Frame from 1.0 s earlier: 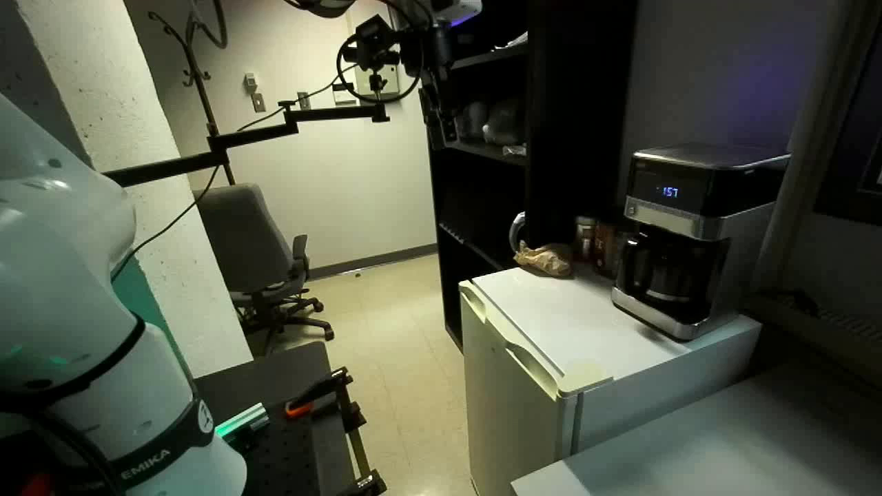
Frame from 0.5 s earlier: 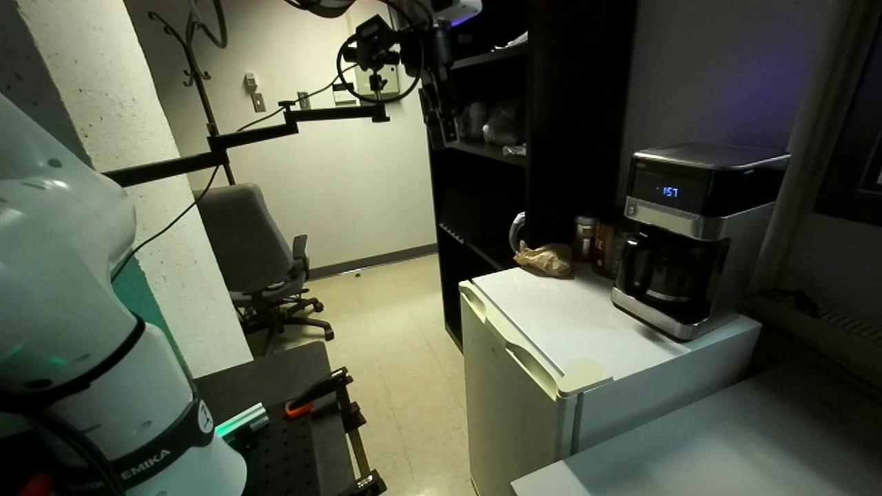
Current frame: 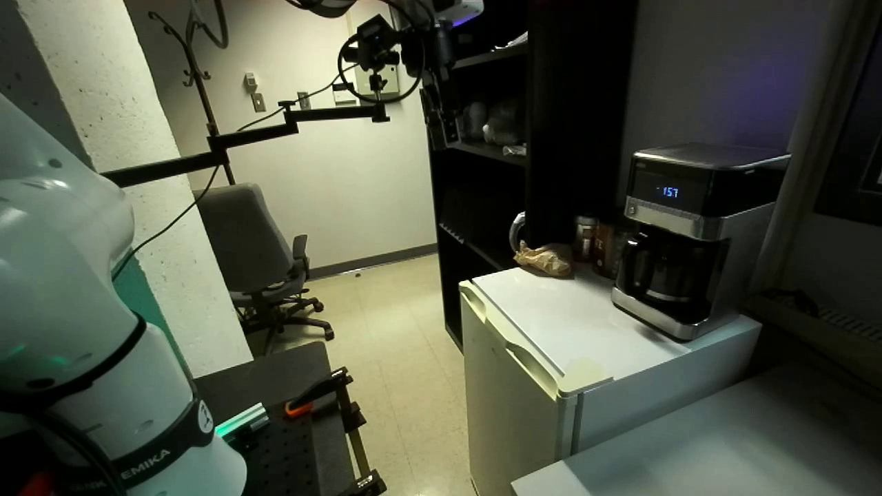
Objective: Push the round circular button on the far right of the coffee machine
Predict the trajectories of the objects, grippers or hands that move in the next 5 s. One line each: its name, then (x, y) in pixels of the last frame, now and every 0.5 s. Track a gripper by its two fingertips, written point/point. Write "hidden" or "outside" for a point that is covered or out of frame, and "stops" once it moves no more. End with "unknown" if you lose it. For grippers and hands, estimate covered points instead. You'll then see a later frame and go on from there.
gripper: (457, 146)/(445, 149) (507, 171)/(487, 178) (560, 207)/(546, 212) (591, 210)/(590, 210) (611, 209)/(611, 209) (615, 214)/(614, 215) (622, 217)/(621, 217) (626, 218)/(626, 219) (628, 218)/(628, 218) (634, 217)/(633, 217) (635, 218)/(635, 218)

